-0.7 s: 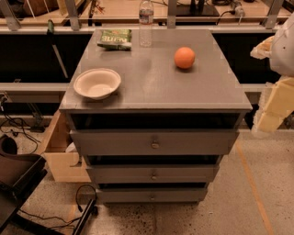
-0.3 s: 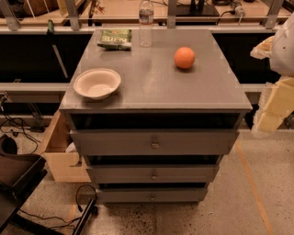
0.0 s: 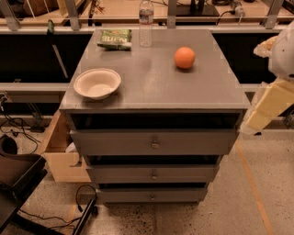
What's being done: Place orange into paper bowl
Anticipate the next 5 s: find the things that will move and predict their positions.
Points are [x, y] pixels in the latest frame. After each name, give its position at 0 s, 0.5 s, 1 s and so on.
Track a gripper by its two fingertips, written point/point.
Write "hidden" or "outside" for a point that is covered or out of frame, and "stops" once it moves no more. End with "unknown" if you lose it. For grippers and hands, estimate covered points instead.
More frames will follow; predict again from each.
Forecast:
robot gripper with yellow fingers: [245, 131]/[255, 52] [235, 120]/[262, 57] [223, 90]/[260, 43] [220, 68]/[264, 26] [214, 60]/[258, 22] [203, 58]/[244, 25] [189, 58]/[224, 34] [178, 61]/[206, 42] [170, 64]/[189, 49] [171, 61]/[182, 50] [170, 61]/[181, 50]

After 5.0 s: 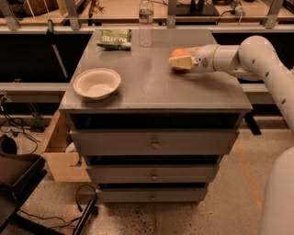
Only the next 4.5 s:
orange: [180, 60] [167, 46] [150, 45] [130, 50] [111, 56] [101, 66] [97, 70] [94, 73] [92, 73] [93, 79]
robot gripper with yellow fingers: [170, 61]/[181, 50] [156, 49]/[167, 35] [139, 49]/[150, 34] [120, 56]/[129, 39] [102, 62]/[109, 45] [93, 73]/[98, 56] [89, 78]/[94, 61] [86, 81]/[91, 63] [84, 82]/[89, 63] [84, 87]/[90, 61]

